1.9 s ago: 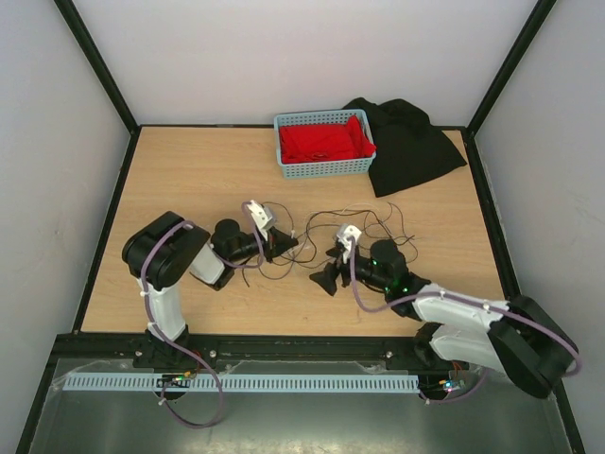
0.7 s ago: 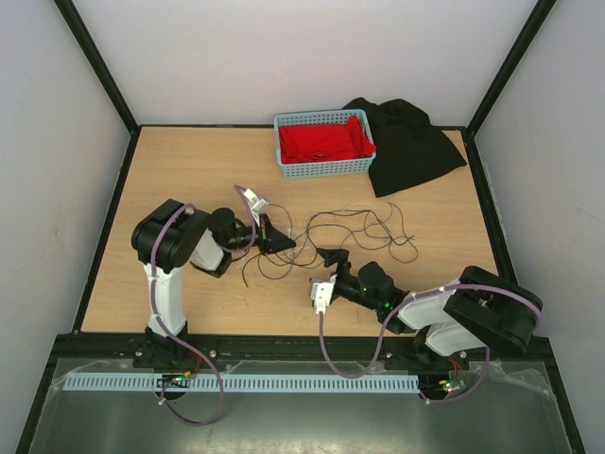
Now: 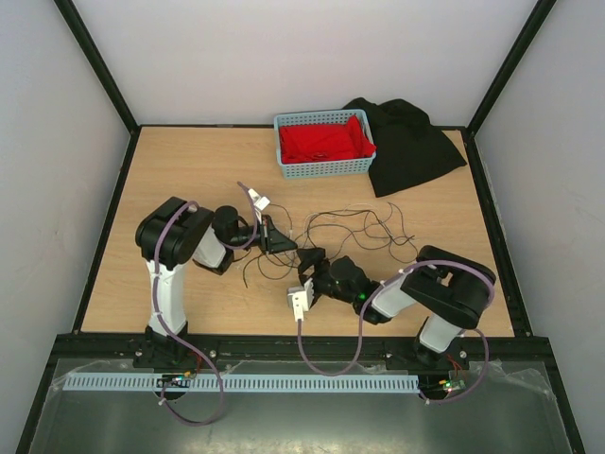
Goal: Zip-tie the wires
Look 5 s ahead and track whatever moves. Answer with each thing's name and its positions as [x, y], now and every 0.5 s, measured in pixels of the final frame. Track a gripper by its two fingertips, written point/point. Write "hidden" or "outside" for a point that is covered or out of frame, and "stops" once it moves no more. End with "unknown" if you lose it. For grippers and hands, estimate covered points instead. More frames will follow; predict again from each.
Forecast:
robot's right gripper: [299, 276]/[296, 252] [293, 268]/[288, 246] [290, 268]/[284, 247] [286, 277]/[280, 257] [286, 280]/[282, 265] [286, 277]/[286, 277] [281, 272]/[281, 272] stops

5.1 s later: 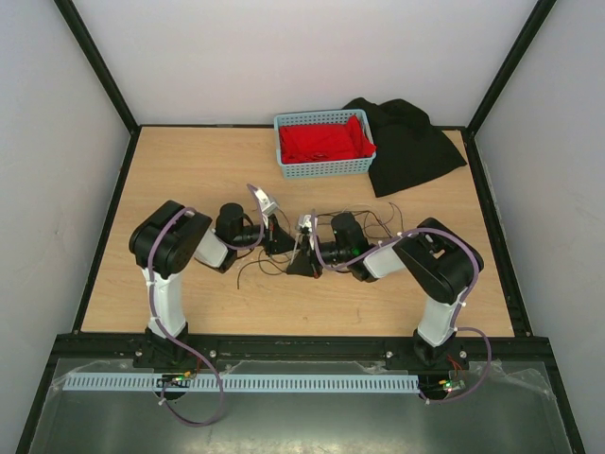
robot's right gripper: [286, 272]/[286, 272] [287, 278]/[287, 276] [288, 279]/[288, 279] [291, 278]/[291, 278] [295, 280]/[295, 280] [294, 272]/[294, 272] [292, 264]/[292, 264] [299, 253]/[299, 253] [299, 248]/[299, 248] [303, 242]/[303, 242] [303, 242]/[303, 242]

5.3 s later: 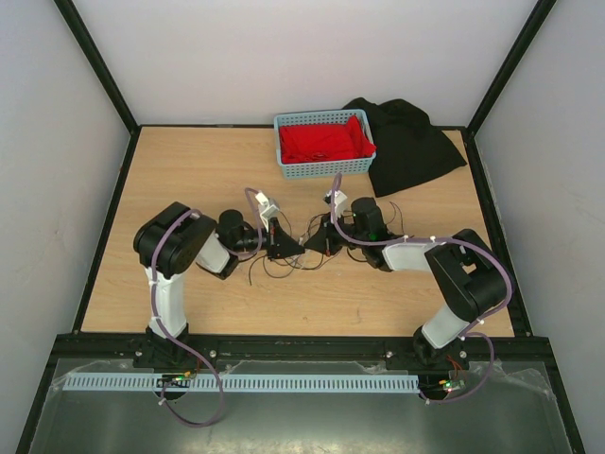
robot's right gripper: [305, 244]/[305, 244] [305, 242]/[305, 242] [305, 241]/[305, 241] [305, 241]/[305, 241] [305, 242]/[305, 242] [304, 242]/[304, 242] [304, 243]/[305, 243] [304, 242]/[311, 239] [307, 243]/[318, 237] [320, 240]/[330, 232] [333, 240]/[348, 229]

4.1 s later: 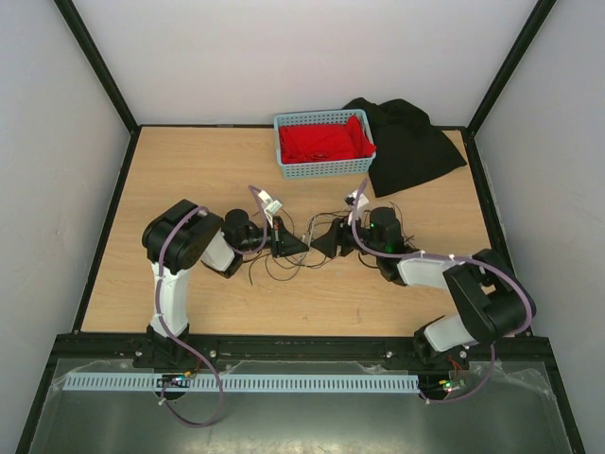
white zip tie: [305, 247] [305, 246] [305, 246] [305, 246] [305, 246] [305, 246] [305, 246] [305, 247] [306, 247] [311, 253] [314, 258]
robot's right gripper: [311, 243]/[322, 236] [328, 240]/[339, 232] [333, 240]/[350, 228] [326, 242]/[336, 235] [316, 237]/[323, 232] [307, 235]/[310, 233] [307, 235]/[308, 234] [312, 242]/[312, 242] [312, 254]/[312, 254] [312, 268]/[312, 268] [313, 273]/[313, 273]

